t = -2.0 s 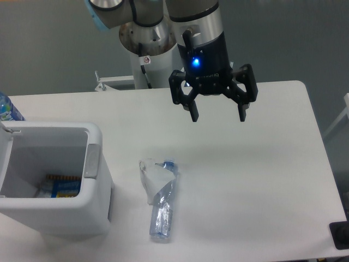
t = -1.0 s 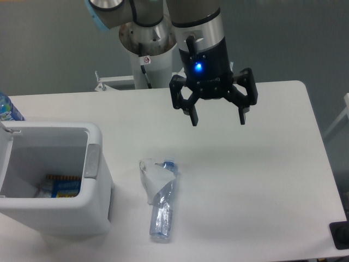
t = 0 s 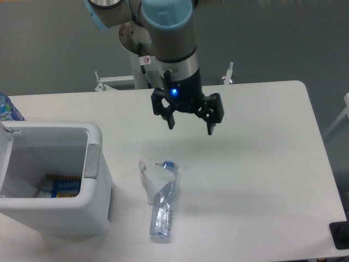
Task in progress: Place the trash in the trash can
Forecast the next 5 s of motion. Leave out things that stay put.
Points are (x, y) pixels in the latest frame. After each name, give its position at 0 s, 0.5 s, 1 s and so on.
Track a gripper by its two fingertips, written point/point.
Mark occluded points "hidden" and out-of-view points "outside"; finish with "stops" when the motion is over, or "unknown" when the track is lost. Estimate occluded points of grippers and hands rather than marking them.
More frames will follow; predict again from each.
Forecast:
white plastic wrapper: (155, 179) (155, 179) (155, 179) (155, 179) (155, 179) (155, 179) (155, 179) (157, 181) (156, 177) (161, 170) (179, 155)
gripper: (212, 130)/(176, 125) (185, 138)/(154, 129) (171, 145)/(141, 137) (163, 161)/(134, 154) (163, 166)/(134, 159) (163, 168)/(134, 161) (160, 168)/(137, 163) (153, 168)/(145, 166) (149, 166)/(148, 166) (149, 153)/(147, 153) (171, 132)/(169, 132)

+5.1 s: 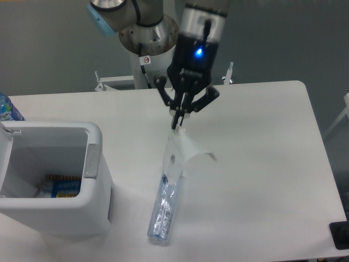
white plastic wrapper: (183, 151) (166, 144) (119, 148) (64, 157) (59, 169) (69, 185) stops
gripper: (176, 128)/(174, 128) (175, 114)/(173, 114) (106, 120)/(104, 119) (69, 128)/(68, 127) (69, 144)/(45, 131) (90, 145)/(48, 124) (188, 141)/(144, 136) (246, 126)/(204, 126) (258, 143)/(217, 141) (227, 184)/(189, 181) (194, 213)/(161, 208)

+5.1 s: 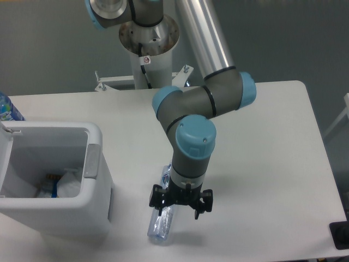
clear plastic bottle: (165, 204) (165, 204) (165, 204) (165, 204) (165, 204) (165, 204) (166, 203) (167, 201) (179, 203) (205, 198) (173, 185)
gripper: (194, 215)/(161, 211) (190, 225)/(158, 222) (181, 229)/(150, 225) (175, 231)/(144, 227) (175, 233)/(146, 229) (172, 232)/(151, 230) (173, 232)/(152, 229) (174, 233)/(154, 230) (181, 234)/(159, 230) (228, 234)/(198, 232) (206, 213)/(173, 214)

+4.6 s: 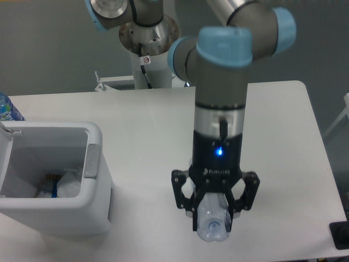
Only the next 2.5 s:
clear plastic bottle: (211, 195) (162, 182) (102, 174) (58, 176) (43, 183) (38, 192)
gripper: (229, 228)/(197, 226) (193, 209)/(159, 210) (129, 196)/(92, 194) (55, 202)/(18, 197) (59, 199)/(2, 190) (130, 184)/(75, 184)

